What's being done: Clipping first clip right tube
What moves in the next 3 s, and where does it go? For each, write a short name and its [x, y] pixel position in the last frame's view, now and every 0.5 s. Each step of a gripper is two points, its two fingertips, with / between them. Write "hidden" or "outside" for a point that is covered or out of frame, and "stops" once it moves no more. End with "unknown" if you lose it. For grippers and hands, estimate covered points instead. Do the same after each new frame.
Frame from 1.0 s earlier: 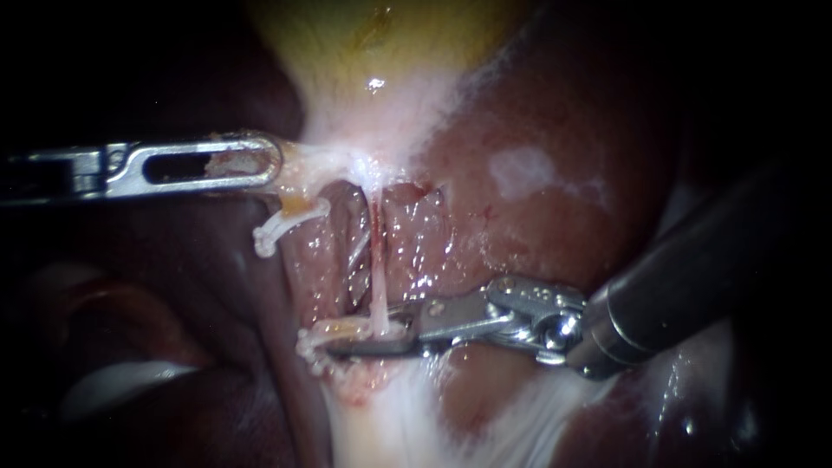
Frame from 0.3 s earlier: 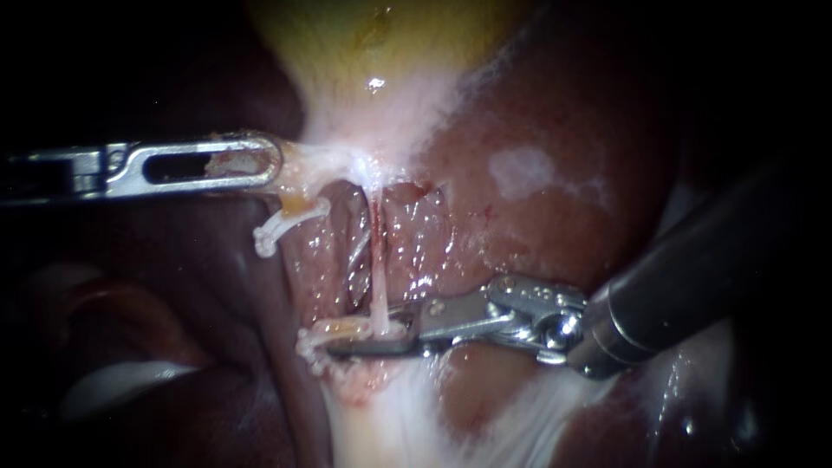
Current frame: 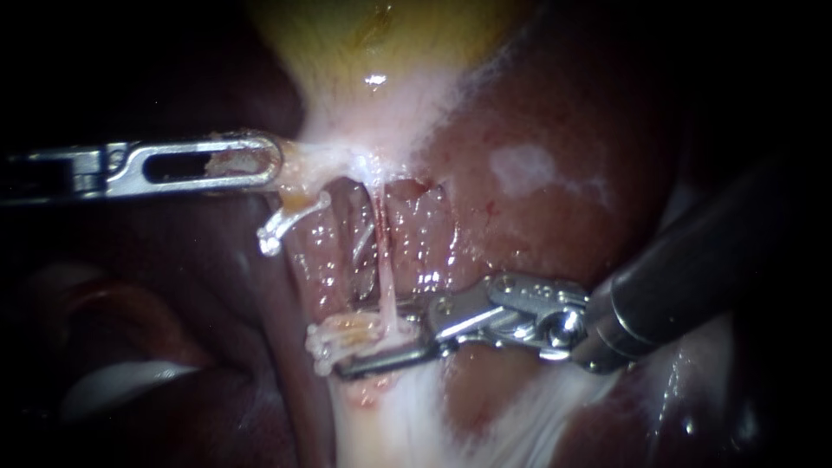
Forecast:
right gripper: [338, 371]/[346, 313] [338, 369]/[347, 307] [342, 355]/[350, 291] [346, 356]/[348, 290] [346, 370]/[337, 304] [346, 392]/[315, 334] [336, 391]/[308, 343]

